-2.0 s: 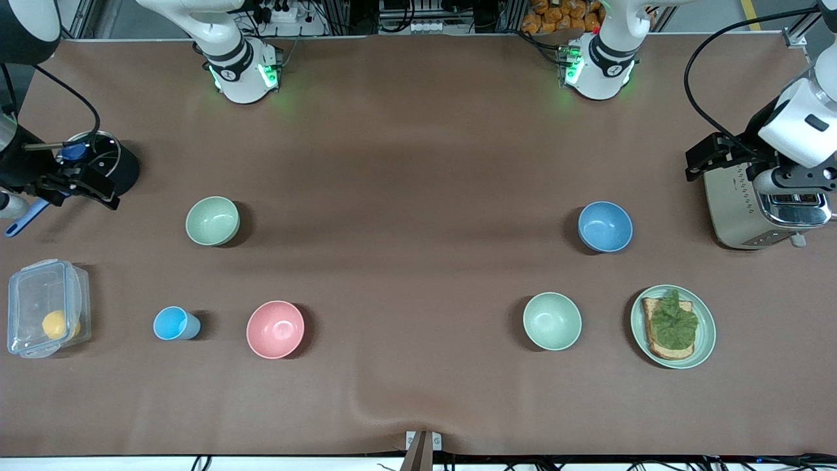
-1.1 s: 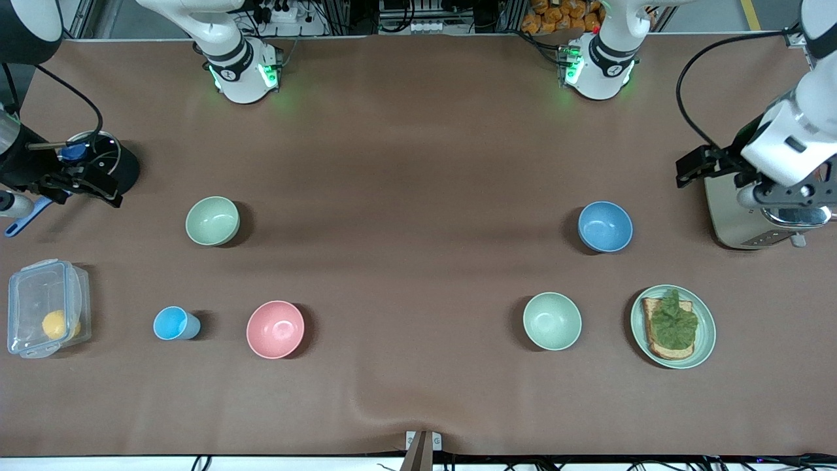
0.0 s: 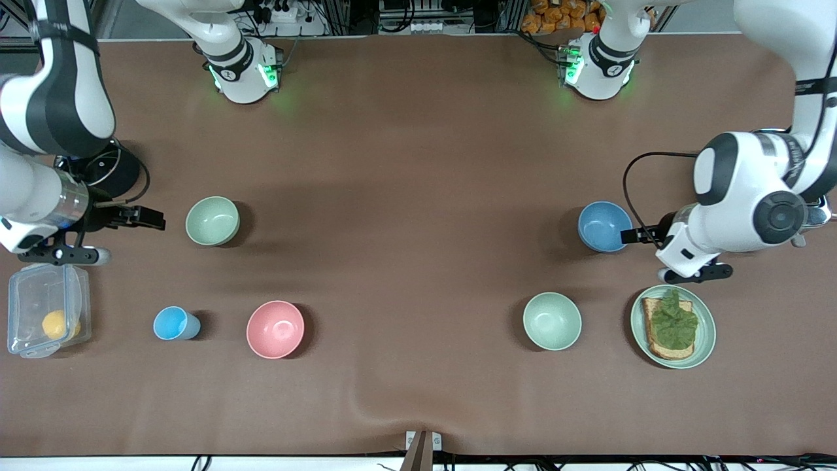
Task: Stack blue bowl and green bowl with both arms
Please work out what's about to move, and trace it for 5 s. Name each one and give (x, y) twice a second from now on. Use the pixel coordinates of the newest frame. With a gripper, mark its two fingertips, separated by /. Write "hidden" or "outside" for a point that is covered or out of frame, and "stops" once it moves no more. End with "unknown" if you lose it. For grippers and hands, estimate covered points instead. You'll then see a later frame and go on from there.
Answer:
green bowl: (212, 221) (212, 221) (212, 221) (212, 221) (212, 221) (214, 224) (235, 224) (296, 221) (353, 212) (401, 203) (416, 200)
blue bowl: (604, 226) (604, 226) (604, 226) (604, 226) (602, 229) (599, 232) (603, 239) (606, 244) (606, 245) (604, 246) (598, 247)
robot's left gripper: (625, 238)/(664, 234) (617, 235)/(652, 230) (609, 231)/(642, 226) (607, 231)/(639, 226) (614, 229)/(624, 228) (620, 230)/(622, 230) (625, 236)/(627, 236) (630, 241)/(632, 241) (631, 242)/(633, 242) (627, 244)/(629, 244) (624, 244)/(626, 244)
robot's right gripper: (119, 226)/(162, 226) (127, 232)/(165, 227) (156, 233)/(188, 227) (168, 233)/(196, 228) (178, 235)/(200, 230) (193, 233)/(195, 232) (213, 228)/(215, 228) (272, 221)/(274, 221) (338, 204)/(339, 205) (388, 196)/(389, 197) (402, 193)/(403, 194)

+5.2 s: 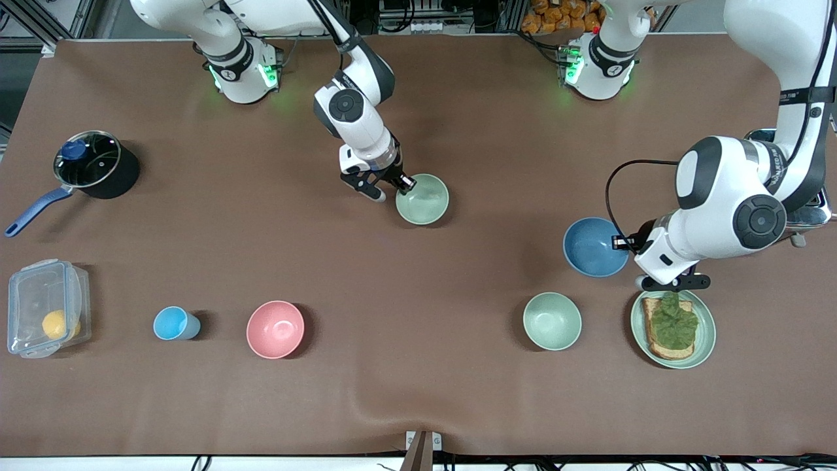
blue bowl: (595, 247) (591, 247) (578, 240) (534, 221) (487, 206) (458, 197) (432, 190) (425, 191) stops
robot's left gripper: (621, 246)/(623, 246) (614, 248)/(617, 248) (609, 240)/(611, 240) (557, 219)/(559, 219) (515, 203)/(517, 203) (476, 188)/(478, 188) (456, 184)/(458, 184) (450, 186)/(452, 185) (444, 189)/(446, 188) (441, 191)/(444, 190) (430, 198)/(452, 194)
robot's right gripper: (404, 191)/(405, 192) (403, 192)/(405, 192) (397, 189)/(410, 198) (392, 184)/(415, 202) (370, 192)/(389, 219) (373, 195)/(383, 226) (382, 201)/(388, 233) (385, 200)/(390, 231) (392, 196)/(397, 227) stops

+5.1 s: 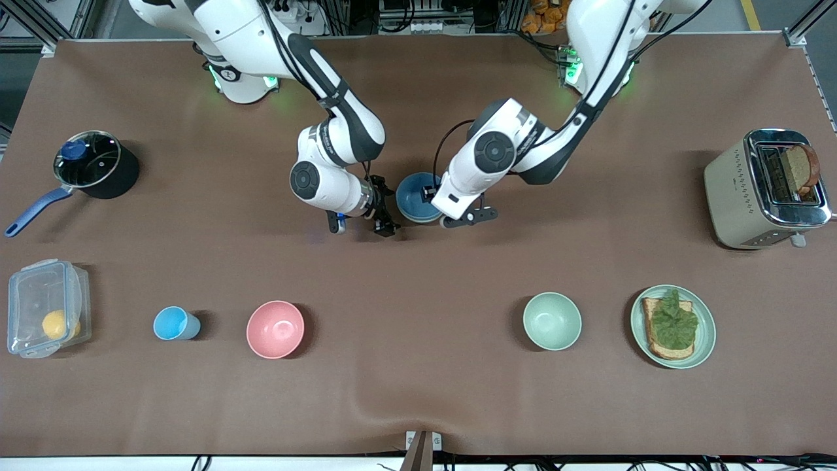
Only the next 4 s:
robot's left gripper: (430, 200)/(455, 195) (485, 210)/(523, 198) (542, 204)/(584, 187) (597, 205)/(642, 192) (672, 199)/(721, 192) (682, 188)/(734, 184) (691, 185)/(743, 179) (700, 181)/(752, 175) (701, 179)/(753, 172)
robot's right gripper: (391, 194)/(397, 225) (339, 191)/(352, 223) (286, 191)/(304, 221) (192, 204)/(219, 226) (96, 223)/(134, 227) (58, 206)/(105, 201) (83, 191)/(133, 184) stops

